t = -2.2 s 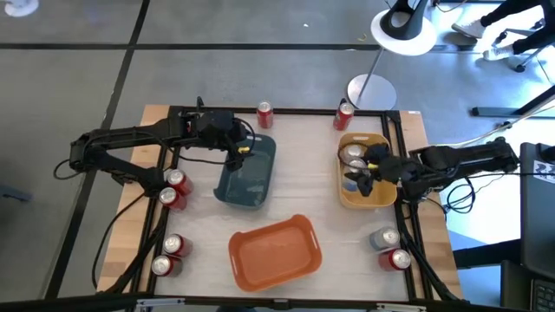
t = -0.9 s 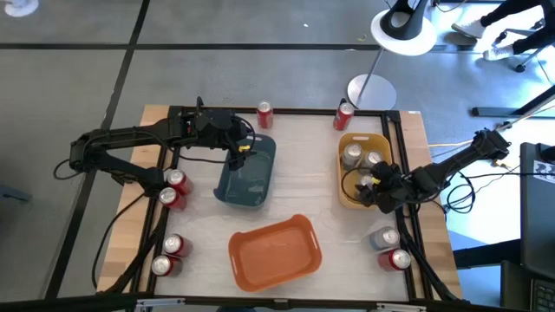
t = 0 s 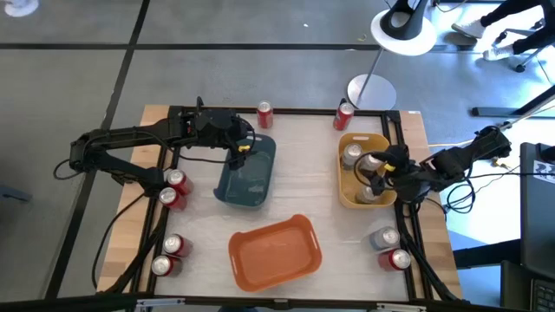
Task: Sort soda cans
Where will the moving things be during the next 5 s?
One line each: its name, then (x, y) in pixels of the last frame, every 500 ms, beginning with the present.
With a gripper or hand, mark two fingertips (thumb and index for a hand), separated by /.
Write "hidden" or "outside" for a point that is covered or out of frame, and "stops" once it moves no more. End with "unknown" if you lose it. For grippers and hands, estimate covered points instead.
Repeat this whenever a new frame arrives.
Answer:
silver soda can: (384, 238) (384, 238) (384, 238) (384, 238) (384, 238) (378, 237) (364, 233) (355, 216) (354, 179) stops
robot's right gripper: (359, 170)/(371, 156) (358, 200)/(365, 183) (361, 222)/(368, 212) (373, 228)/(389, 219) (380, 239)/(398, 229) (379, 246)/(397, 234) (382, 244)/(394, 233) (345, 215)/(355, 203) (356, 174)/(367, 161) (357, 181)/(366, 169) (353, 187)/(363, 174)

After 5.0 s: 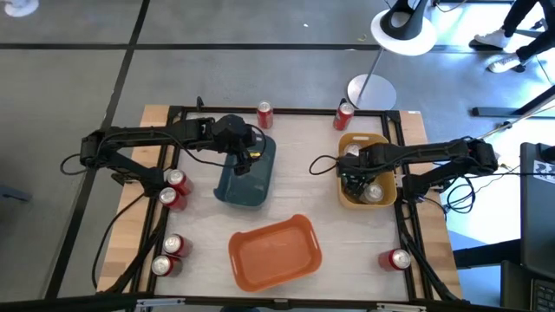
red soda can: (343, 116) (343, 116) (343, 116) (343, 116) (343, 116) (343, 116) (343, 116) (343, 116) (343, 116) (333, 111) (310, 119)
robot's left gripper: (256, 139)/(259, 158) (256, 139)/(259, 158) (257, 139)/(260, 158) (257, 134)/(260, 153) (251, 111)/(258, 128) (247, 111)/(255, 128) stops
robot's right gripper: (353, 187)/(363, 174) (351, 187)/(363, 171) (348, 170)/(362, 152) (334, 136)/(352, 120) (342, 99)/(362, 90) (346, 107)/(365, 101) (338, 107)/(356, 103) (335, 115)/(352, 110) (337, 118)/(350, 114) (330, 113)/(342, 109) (305, 108)/(315, 102)

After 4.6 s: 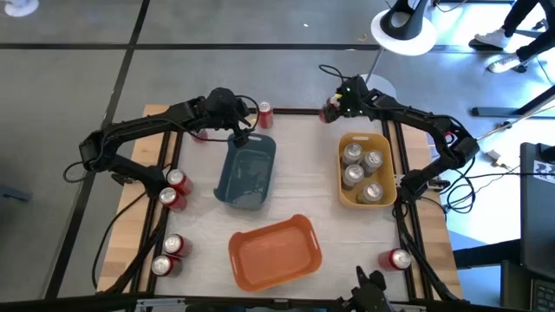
red soda can: (330, 110) (305, 121) (280, 132) (260, 143) (261, 152) (262, 155) stops
robot's left gripper: (246, 112)/(253, 129) (241, 107)/(249, 124) (222, 94)/(233, 110) stops
robot's right gripper: (326, 111)/(337, 107) (301, 110)/(310, 103) (271, 127)/(277, 114) (260, 148)/(264, 135) (260, 158)/(264, 145) (260, 160)/(264, 145) (255, 151)/(261, 134) (258, 110)/(269, 95) (256, 111)/(268, 98) (259, 114)/(271, 101) (259, 115)/(269, 104)

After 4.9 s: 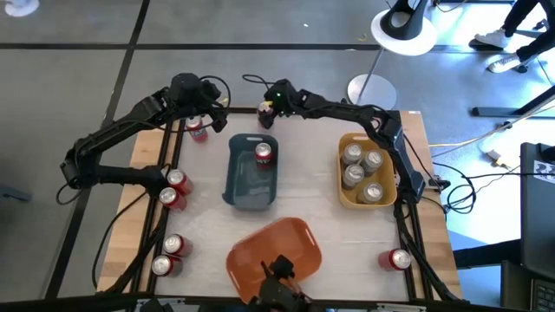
red soda can: (265, 114) (260, 109) (252, 106) (241, 120) (237, 142) (240, 146) (242, 150) stops
human hand: (275, 293)/(290, 277) (269, 291)/(284, 275) (261, 295)/(274, 281) (252, 302)/(265, 291) outside outside outside outside outside outside outside
robot's left gripper: (221, 93)/(232, 109) (221, 93)/(232, 109) (220, 94)/(231, 110) (216, 93)/(227, 109) (210, 94)/(222, 110) (210, 94)/(222, 110) (210, 94)/(222, 110) (210, 95)/(222, 110) (199, 94)/(216, 108) (192, 114)/(212, 122) (186, 109)/(206, 117)
robot's right gripper: (259, 113)/(270, 101) (258, 113)/(266, 104) (250, 99)/(258, 88) (236, 122)/(242, 109) (235, 150)/(239, 135) (238, 155)/(243, 142) (238, 159)/(244, 143) (239, 147)/(246, 128) (276, 123)/(285, 105) (276, 125)/(282, 109) (270, 130)/(276, 114)

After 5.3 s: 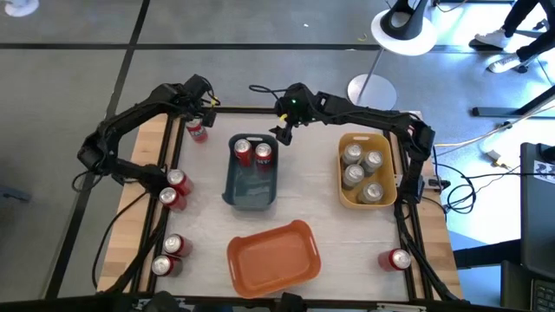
red soda can: (197, 130) (197, 130) (200, 130) (210, 118) (228, 136) (247, 163) (257, 178) stops
robot's left gripper: (184, 113)/(204, 120) (187, 122)/(206, 128) (190, 124)/(204, 131) (196, 114)/(210, 121) (220, 115)/(230, 127) (243, 157)/(248, 172) (250, 169)/(255, 184) (253, 169)/(258, 187) (249, 167)/(254, 186) (246, 161)/(251, 180) (230, 147)/(238, 166)
robot's right gripper: (270, 130)/(276, 114) (270, 130)/(276, 113) (270, 130)/(276, 113) (279, 125)/(283, 106) (289, 140)/(294, 123) (285, 151)/(290, 133) stops

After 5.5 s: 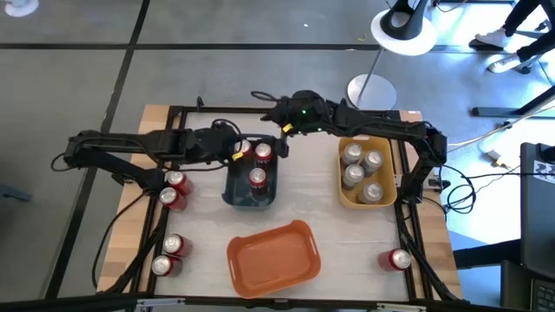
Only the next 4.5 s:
robot's left gripper: (245, 138)/(256, 154) (246, 139)/(259, 147) (201, 148)/(219, 153) (182, 159)/(201, 165) (182, 157)/(201, 165) (180, 156)/(191, 172) (175, 163)/(185, 179) (169, 170)/(177, 186) (176, 168)/(182, 182) (190, 160)/(196, 173)
robot's right gripper: (258, 141)/(261, 121) (259, 137)/(264, 118) (268, 147)/(271, 128) (294, 169)/(293, 151) (304, 170)/(302, 151) (300, 172)/(298, 154) (297, 170)/(298, 153) (295, 168)/(295, 151) (293, 165)/(295, 148) (293, 159)/(297, 142)

